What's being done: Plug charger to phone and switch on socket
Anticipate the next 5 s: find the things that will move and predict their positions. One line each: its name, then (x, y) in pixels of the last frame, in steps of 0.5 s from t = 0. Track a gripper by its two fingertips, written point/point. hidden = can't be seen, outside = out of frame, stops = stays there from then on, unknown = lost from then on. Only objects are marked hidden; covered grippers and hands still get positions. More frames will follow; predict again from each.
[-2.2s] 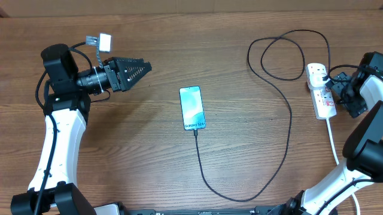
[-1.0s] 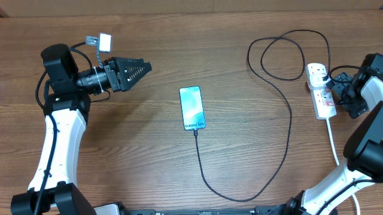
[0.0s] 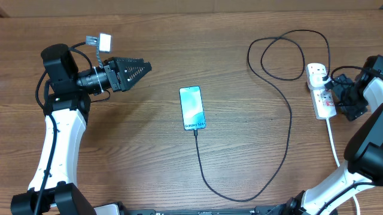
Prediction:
robot's left gripper: (143, 62)/(149, 66) (143, 62)/(149, 66) (143, 62)/(149, 66) (143, 62)/(149, 66) (143, 62)/(149, 66) (143, 62)/(149, 66) (143, 62)/(149, 66) (135, 58)/(147, 59) (112, 56)/(134, 55) (109, 55)/(137, 55) (128, 102)/(153, 103)

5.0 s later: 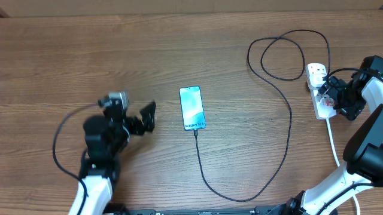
robot's left gripper: (128, 102)/(153, 103) (128, 119)/(154, 123) (123, 126)/(149, 127) (108, 125)/(139, 126) (99, 127)/(131, 125) stops
robot's right gripper: (320, 94)/(341, 112) (320, 94)/(341, 112) (320, 94)/(341, 112) (320, 94)/(341, 112) (320, 94)/(341, 112) (320, 94)/(341, 112) (320, 94)/(341, 112) (320, 94)/(341, 112) (320, 94)/(341, 112) (338, 81)/(362, 101) (347, 66)/(375, 87)

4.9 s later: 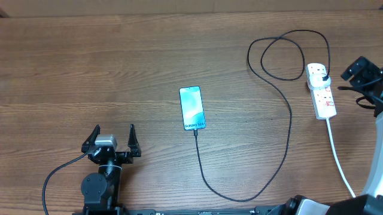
robot's right gripper: (351, 69)/(378, 90) (307, 67)/(336, 81) (277, 106)/(302, 116) (274, 124)/(299, 133) (272, 131)/(297, 139) (274, 131)/(299, 138) (274, 124)/(302, 126) (272, 122)/(304, 118) stops

